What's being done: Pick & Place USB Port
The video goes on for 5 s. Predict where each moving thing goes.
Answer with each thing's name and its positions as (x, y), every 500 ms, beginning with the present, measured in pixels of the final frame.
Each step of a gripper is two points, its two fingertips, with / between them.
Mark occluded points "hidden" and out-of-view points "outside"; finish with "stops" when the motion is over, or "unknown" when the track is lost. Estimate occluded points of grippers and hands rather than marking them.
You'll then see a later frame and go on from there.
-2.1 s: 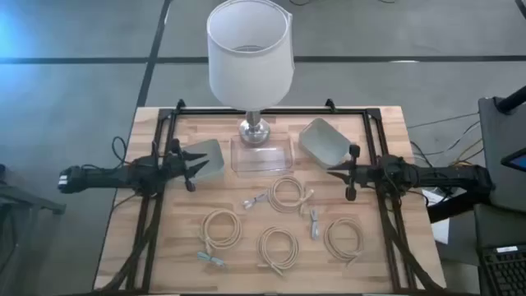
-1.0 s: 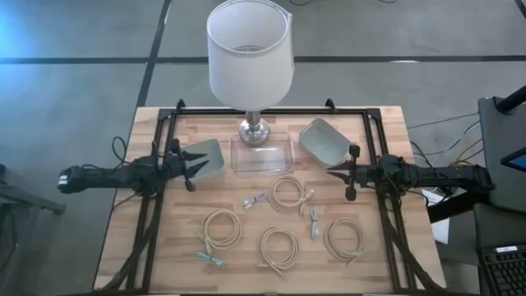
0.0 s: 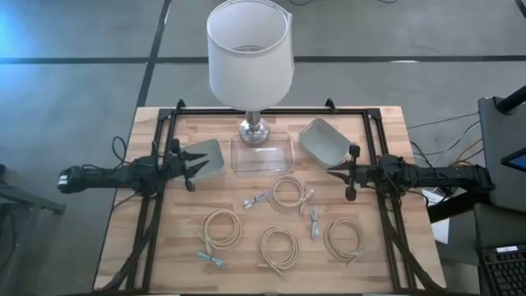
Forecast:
robot's left gripper: (207, 156)/(209, 162) (207, 156)/(209, 162) (207, 156)/(209, 162) (207, 156)/(209, 162) (207, 156)/(209, 162) (207, 156)/(209, 162) (207, 156)/(209, 162) (207, 156)/(209, 162) (208, 157)/(209, 163) (211, 173)/(211, 179) (211, 169)/(211, 181)
robot's right gripper: (326, 172)/(326, 171) (326, 172)/(326, 171) (326, 172)/(326, 171) (326, 172)/(326, 171) (326, 172)/(326, 171) (327, 171)/(327, 169) (326, 170)/(327, 169) (326, 170)/(326, 168) (329, 163)/(329, 162) (335, 155)/(335, 154) (325, 157)/(325, 156)

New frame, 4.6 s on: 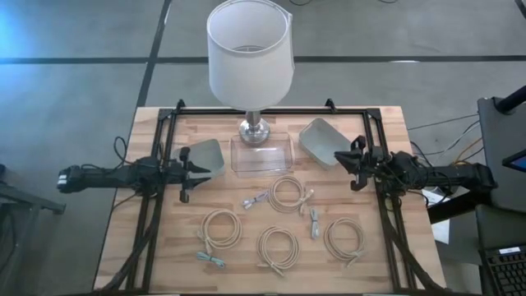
beige coiled cable: (220, 229) (220, 229) (220, 229) (220, 229) (220, 229) (220, 229) (220, 229) (219, 229) (215, 214) (210, 189) (205, 163)
robot's left gripper: (211, 173)/(211, 179) (211, 168)/(211, 181) (212, 169)/(211, 182) (212, 167)/(211, 179) (217, 176)/(215, 188) (223, 201)/(220, 213) (223, 202)/(222, 213) (224, 207)/(223, 214) (231, 209)/(231, 211) (221, 173)/(221, 175) (198, 135)/(199, 137)
robot's right gripper: (334, 155)/(334, 154) (322, 158)/(322, 157) (306, 162)/(306, 160) (297, 171)/(298, 163) (301, 198)/(300, 191) (296, 207)/(295, 200) stops

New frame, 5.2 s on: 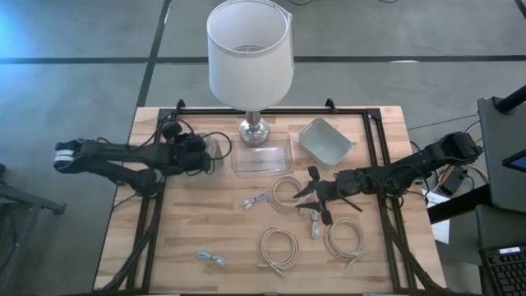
beige coiled cable: (278, 248) (278, 248) (278, 248) (278, 248) (278, 248) (278, 248) (278, 248) (279, 248) (277, 247) (264, 247) (239, 232)
robot's left gripper: (191, 131)/(192, 133) (196, 132)/(198, 134) (193, 130)/(197, 137) (196, 126)/(202, 136) (229, 147)/(233, 159) (245, 178)/(244, 191) (262, 205)/(260, 217) (267, 222)/(268, 231) (267, 227)/(269, 236) (258, 228)/(259, 229) (242, 209)/(242, 210)

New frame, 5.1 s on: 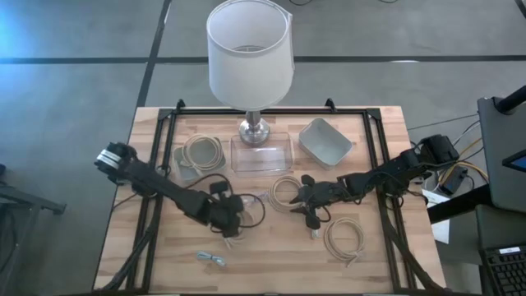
beige coiled cable: (233, 227) (208, 186) (207, 155) (203, 150) (199, 152) (198, 156) stops
beige coiled cable: (287, 194) (287, 194) (287, 194) (287, 194) (287, 194) (287, 194) (287, 194) (288, 193) (288, 193) (283, 198) (275, 187)
robot's left gripper: (237, 206)/(237, 207) (215, 179)/(216, 181) (198, 144)/(199, 146) (185, 133)/(186, 134) (184, 141)/(187, 142) (188, 140)/(195, 145) (193, 140)/(200, 144) (193, 140)/(200, 145) (194, 140)/(201, 145) (195, 141)/(202, 146) (212, 157)/(218, 163)
robot's right gripper: (290, 211)/(290, 204) (290, 211)/(289, 204) (290, 211)/(289, 204) (290, 211)/(289, 204) (290, 211)/(289, 204) (285, 202)/(286, 195) (285, 200)/(286, 193) (279, 210)/(280, 201) (280, 212)/(281, 204) (279, 217)/(279, 216) (269, 208)/(269, 208)

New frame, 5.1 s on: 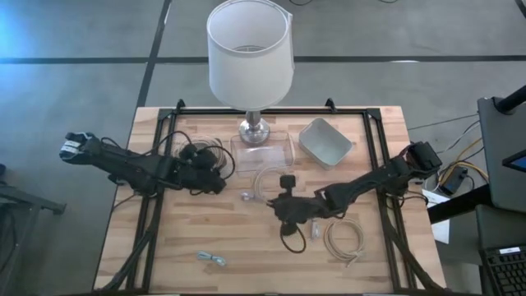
beige coiled cable: (273, 184) (271, 158) (269, 136) (267, 133) (258, 139) (253, 143) (254, 149) (254, 154) stops
robot's left gripper: (217, 159)/(223, 165) (240, 171)/(244, 178) (240, 171)/(244, 178) (240, 171)/(244, 178) (239, 171)/(243, 179) (239, 172)/(242, 179) (238, 172)/(242, 179) (238, 173)/(241, 181) (234, 182)/(236, 191) stops
robot's right gripper: (268, 202)/(268, 202) (263, 176)/(263, 175) (257, 149)/(257, 149) (257, 147)/(257, 147) (245, 150)/(246, 150) (241, 156)/(242, 154) (241, 160)/(244, 154) (254, 168)/(256, 162) (293, 203)/(295, 196) (321, 233)/(323, 227) (331, 240)/(334, 236)

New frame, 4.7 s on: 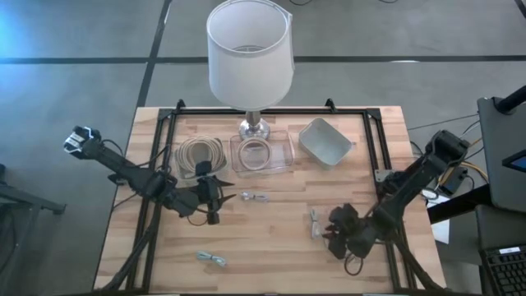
beige coiled cable: (344, 239) (344, 239) (344, 239) (343, 238) (337, 234) (320, 220) (304, 174) (281, 162) (259, 150) (254, 147) (260, 147)
small grey USB cable: (314, 224) (314, 224) (314, 224) (314, 224) (312, 224) (302, 217) stops
robot's right gripper: (324, 236)/(326, 230) (333, 239)/(337, 235) (329, 243)/(332, 240) (324, 238)/(327, 235) (324, 247)/(324, 247) (308, 233)/(308, 233) (294, 185)/(294, 185) (272, 164)/(272, 164) (250, 162)/(250, 162) (244, 156)/(244, 156) (251, 153)/(252, 151)

